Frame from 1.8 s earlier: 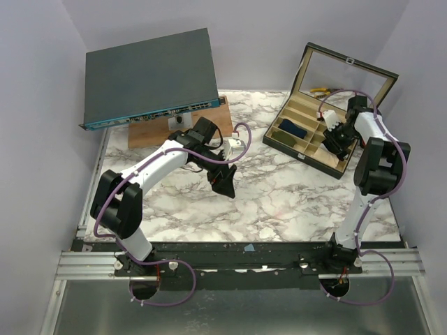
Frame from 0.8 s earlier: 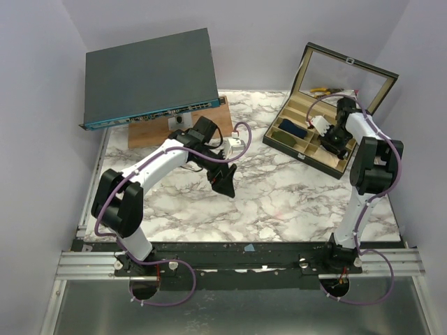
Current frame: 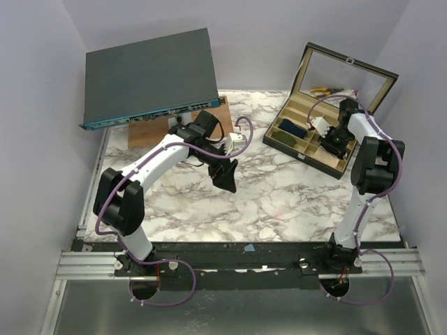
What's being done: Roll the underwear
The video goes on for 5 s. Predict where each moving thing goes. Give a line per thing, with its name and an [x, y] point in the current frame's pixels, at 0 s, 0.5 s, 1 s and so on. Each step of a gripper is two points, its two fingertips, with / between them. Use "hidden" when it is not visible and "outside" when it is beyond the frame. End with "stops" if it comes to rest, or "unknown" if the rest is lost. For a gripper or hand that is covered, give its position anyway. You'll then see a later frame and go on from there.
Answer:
robot's right gripper: [331, 156]/[332, 153] [331, 159]/[332, 155] [330, 157]/[334, 149] [329, 154]/[335, 145] [332, 148]/[339, 139] [336, 153]/[343, 145] [339, 153]/[342, 149] [339, 157]/[341, 153] [336, 156]/[341, 149] [334, 145]/[341, 137] [329, 145]/[335, 138]

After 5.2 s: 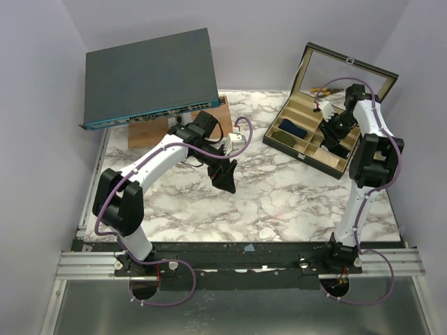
robot's left gripper: [232, 177]/[235, 191] [231, 179]/[235, 193] [230, 179]/[234, 193] [230, 179]/[233, 194] [230, 179]/[233, 194] [230, 179]/[233, 194] [225, 175]/[230, 193] [218, 161]/[226, 183] stops
robot's right gripper: [326, 147]/[331, 141] [323, 151]/[326, 148] [322, 151]/[328, 145] [326, 144]/[333, 137] [337, 155]/[341, 152] [336, 153]/[344, 147] [343, 119]/[359, 110] [357, 74]/[385, 64] [361, 73]/[388, 62] [356, 78]/[381, 67] [353, 79]/[376, 66]

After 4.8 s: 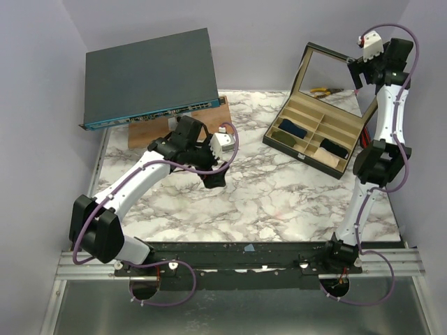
dark compartment box with glass lid: [327, 114] [326, 116] [323, 120] [318, 130] [316, 136] stops
robot's left gripper: [216, 164]/[225, 184] [217, 162]/[226, 183] [217, 163]/[226, 183] [217, 162]/[226, 183] [218, 163]/[227, 184] [219, 165]/[227, 186] [219, 167]/[226, 187] [218, 169]/[226, 188] [218, 169]/[226, 189] stops
robot's right gripper: [355, 79]/[379, 66] [352, 83]/[373, 69] [344, 97]/[362, 85] [334, 121]/[348, 112] [329, 136]/[342, 126] [321, 150]/[336, 139] [314, 158]/[328, 149] [306, 160]/[320, 148] stops

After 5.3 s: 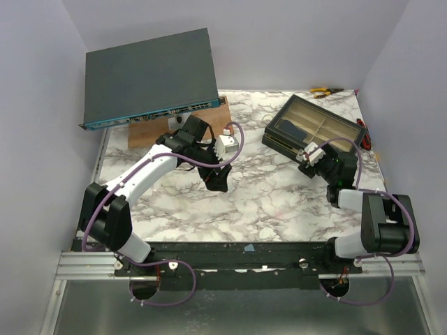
robot's right gripper: [302, 161]/[317, 146] [302, 160]/[317, 146] [304, 161]/[318, 146] [307, 162]/[321, 147] [308, 158]/[322, 143] [308, 158]/[322, 144] [310, 156]/[324, 142] [310, 153]/[324, 138] [303, 152]/[317, 137] [299, 151]/[314, 136] [296, 151]/[312, 137]

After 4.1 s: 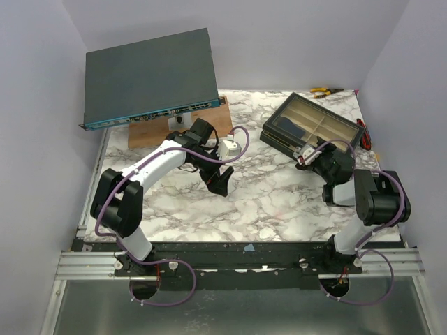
robot's left gripper: [219, 179]/[227, 194] [219, 178]/[227, 194] [219, 179]/[227, 194] [219, 179]/[227, 195] [219, 179]/[227, 194] [219, 179]/[227, 195] [219, 179]/[226, 195] [222, 176]/[230, 191] [225, 172]/[233, 187] [235, 170]/[243, 185] [238, 169]/[247, 185]
robot's right gripper: [301, 152]/[315, 136] [298, 151]/[314, 136] [296, 151]/[312, 137] [295, 151]/[310, 137] [294, 150]/[309, 137] [296, 137]/[312, 127] [298, 143]/[313, 130] [298, 157]/[312, 143] [298, 155]/[311, 141] [294, 151]/[308, 138] [291, 150]/[306, 137]

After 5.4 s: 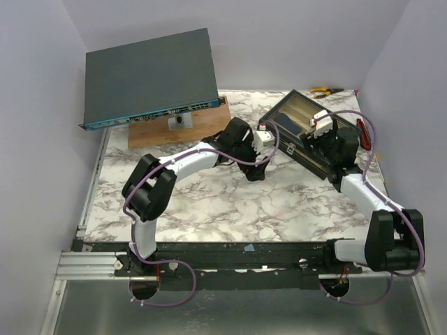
robot's left gripper: [254, 160]/[264, 177] [277, 144]/[290, 159] [288, 136]/[305, 148] [292, 138]/[309, 150] [273, 152]/[289, 167] [249, 152]/[263, 172] [248, 156]/[261, 176] [249, 158]/[262, 178] stops
robot's right gripper: [303, 137]/[321, 127] [304, 138]/[322, 132] [312, 138]/[331, 134] [318, 140]/[337, 136] [305, 160]/[319, 153] [287, 163]/[296, 157] [286, 156]/[296, 151] [282, 156]/[293, 150] [281, 153]/[293, 148] [279, 149]/[290, 144] [275, 145]/[285, 142]

